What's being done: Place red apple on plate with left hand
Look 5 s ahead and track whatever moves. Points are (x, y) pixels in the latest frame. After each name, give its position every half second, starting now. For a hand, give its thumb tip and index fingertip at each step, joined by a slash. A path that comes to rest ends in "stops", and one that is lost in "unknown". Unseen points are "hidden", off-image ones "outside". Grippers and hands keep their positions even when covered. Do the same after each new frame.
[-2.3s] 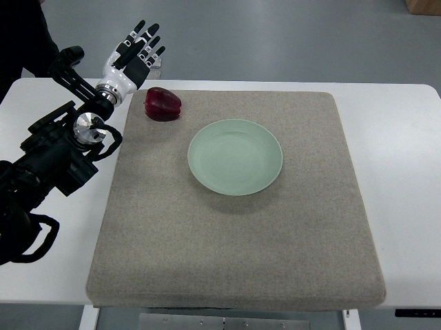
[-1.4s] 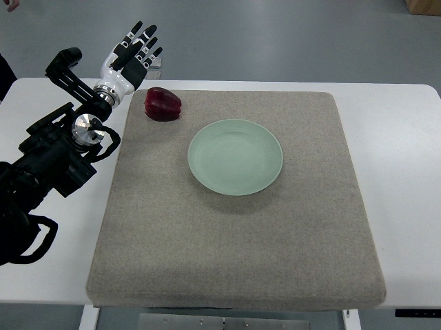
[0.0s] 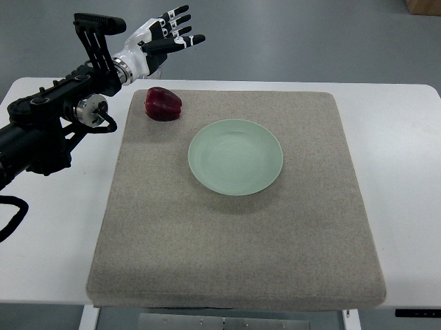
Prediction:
dark red apple: (163, 105) (163, 105) (163, 105) (163, 105) (163, 105) (163, 105) (163, 105) (162, 107) (162, 109) (168, 103) (195, 107)
black and white robot hand: (203, 38)/(187, 8) (195, 72)/(195, 23) (173, 97)/(195, 48) (156, 118)/(184, 76) (152, 117)/(179, 73) (153, 122)/(178, 80) (156, 127)/(181, 86) (158, 127)/(179, 93) (159, 126)/(177, 98) (165, 120)/(182, 92) (192, 125)/(211, 95)

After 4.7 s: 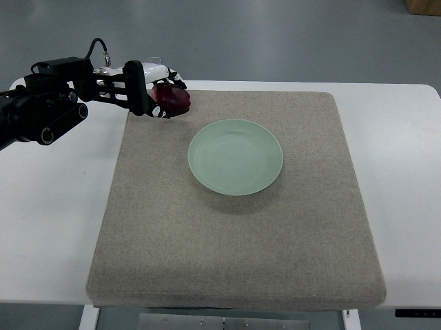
dark red apple: (171, 100) (209, 111) (230, 131) (232, 140) (233, 147) (234, 150) stops
black and white robot hand: (169, 117)/(185, 88) (205, 129)/(226, 99) (223, 150)/(249, 121) (225, 159)/(251, 131) (224, 164)/(252, 132) (222, 167)/(254, 128) (212, 162)/(246, 119) (197, 126)/(217, 79) (193, 68)/(189, 14) (179, 43)/(166, 6) (162, 21)/(144, 6)

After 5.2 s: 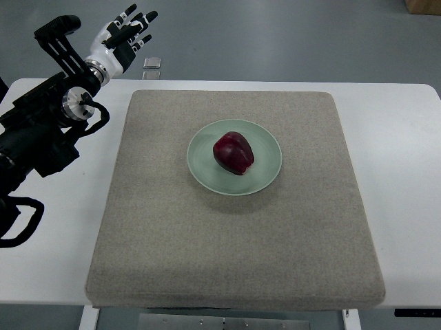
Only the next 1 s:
black and white robot hand: (156, 13)/(135, 6) (147, 27)/(129, 20) (146, 32)/(127, 25)

